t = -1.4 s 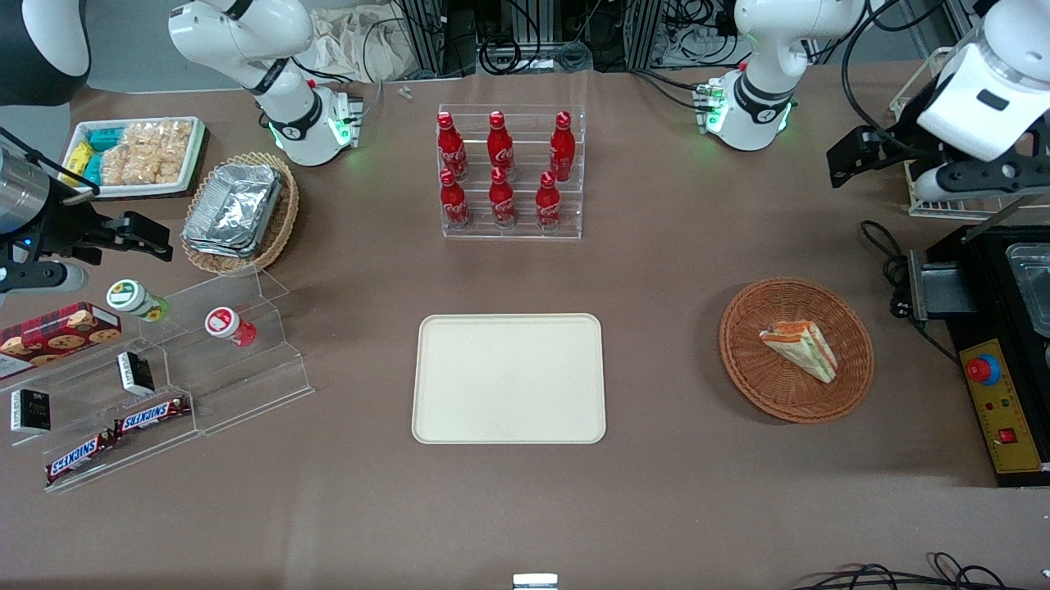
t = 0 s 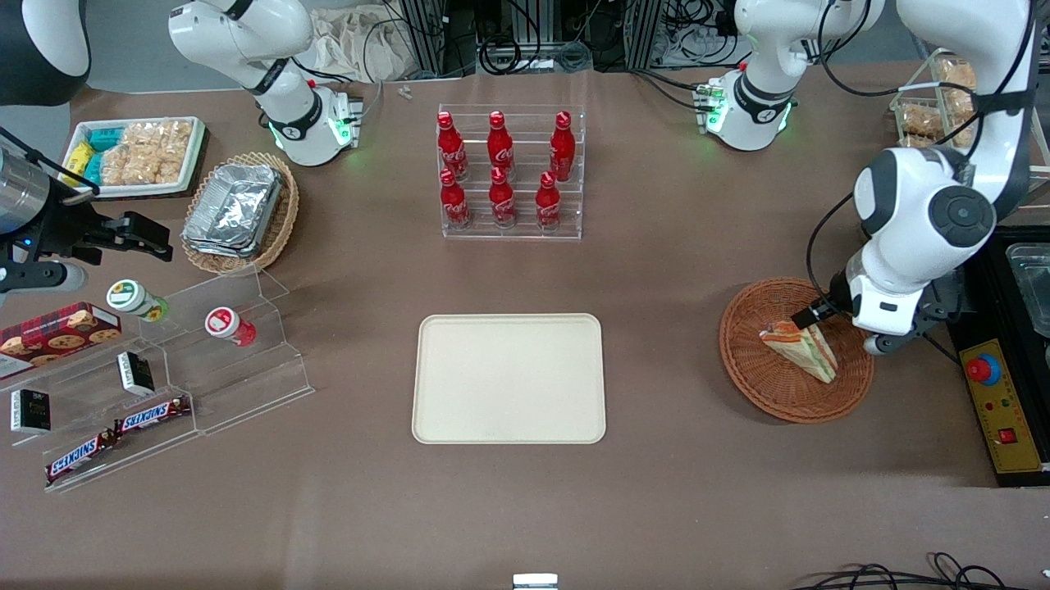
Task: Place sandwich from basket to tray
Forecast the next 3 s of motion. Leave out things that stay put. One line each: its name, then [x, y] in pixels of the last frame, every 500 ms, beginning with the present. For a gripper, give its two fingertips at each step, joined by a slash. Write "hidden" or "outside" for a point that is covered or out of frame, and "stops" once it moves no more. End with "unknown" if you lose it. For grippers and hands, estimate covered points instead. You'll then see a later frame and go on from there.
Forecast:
wrapped triangular sandwich: [801, 349] [801, 349] [809, 353] [729, 330] [620, 359] [579, 383] [578, 396]
right gripper: [797, 325]/[804, 313] [785, 351]/[800, 336] [796, 357]/[811, 343] [717, 324]/[734, 313] [603, 354]/[636, 356] [564, 373]/[594, 376] [560, 381]/[597, 389]

